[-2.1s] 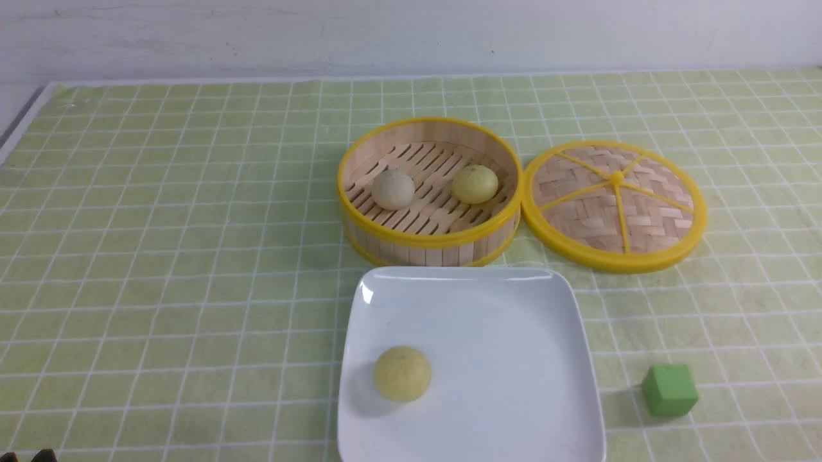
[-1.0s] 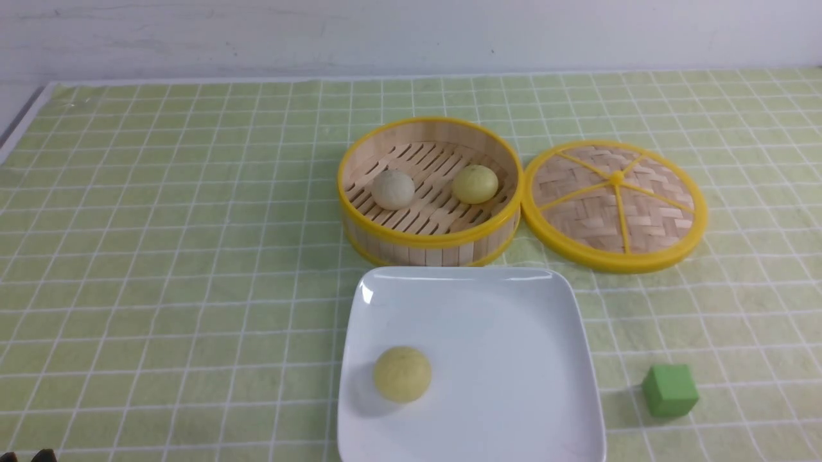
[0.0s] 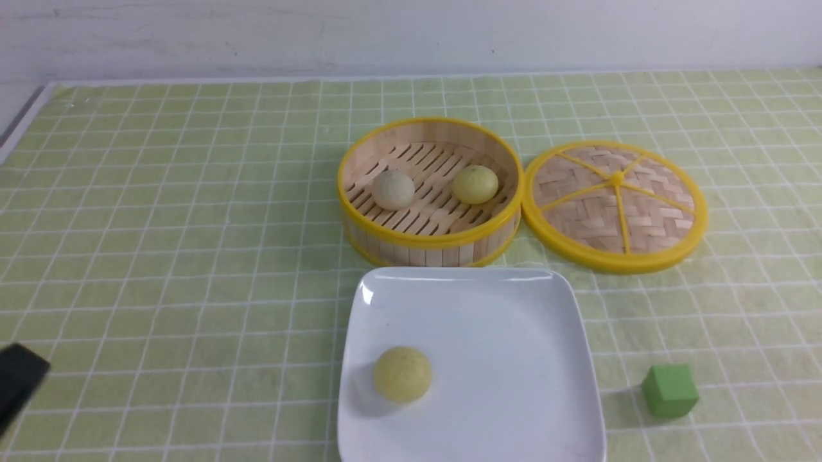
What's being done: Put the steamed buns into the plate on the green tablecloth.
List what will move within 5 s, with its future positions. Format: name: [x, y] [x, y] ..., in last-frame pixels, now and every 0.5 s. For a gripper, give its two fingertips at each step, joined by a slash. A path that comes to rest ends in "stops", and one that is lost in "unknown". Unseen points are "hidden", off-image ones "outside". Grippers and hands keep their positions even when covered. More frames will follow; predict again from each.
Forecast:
yellow steamed bun: [475, 184] [475, 184] [475, 184] [474, 184] [491, 188] [583, 198] [509, 341] [518, 344] stops
robot's left gripper: [29, 364]/[31, 361] [119, 417]/[119, 417] [140, 388]/[146, 386] [135, 384]/[154, 377] [132, 385]/[157, 375] [129, 366]/[156, 356] [134, 370]/[162, 359] [137, 348]/[164, 336] [170, 281]/[170, 280] [360, 189]/[381, 187] [376, 162]/[415, 163]
robot's right gripper: outside [779, 423]/[783, 423] [526, 283]/[554, 270] [462, 168]/[496, 155] [471, 172]/[475, 171] [568, 176]/[572, 175] [485, 331]/[513, 325] [657, 214]/[664, 212] outside outside outside

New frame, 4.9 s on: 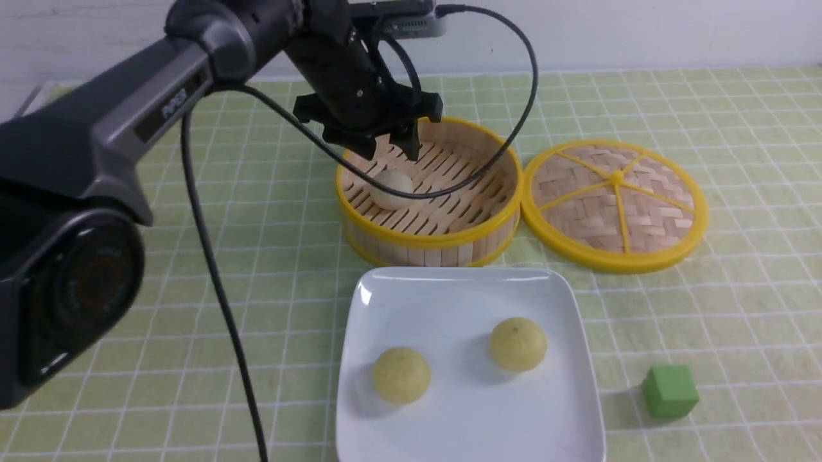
white steamed bun: [393, 189] [392, 189] [353, 114] [407, 303] [405, 320] stops
robot's left gripper: [376, 152]/[416, 153] [386, 196]/[394, 196] [341, 121]/[343, 121] [398, 303]/[401, 303] [380, 299]/[423, 305] [376, 274]/[412, 279] [391, 278]/[391, 278] [391, 278]/[391, 278] [372, 252]/[372, 252] [252, 170]/[252, 170] [155, 350]/[155, 350]

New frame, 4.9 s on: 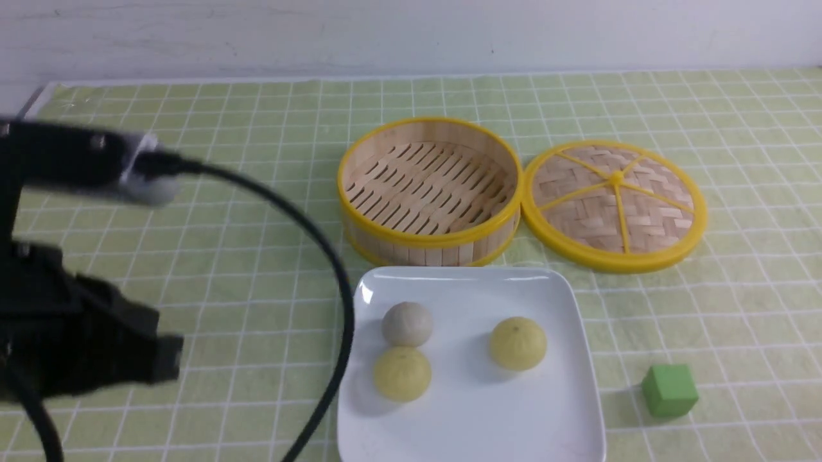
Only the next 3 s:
robot's left gripper: [143, 319]/[143, 319] [203, 291]/[204, 291] [200, 320]/[202, 321] [104, 372]/[108, 373] outside outside outside

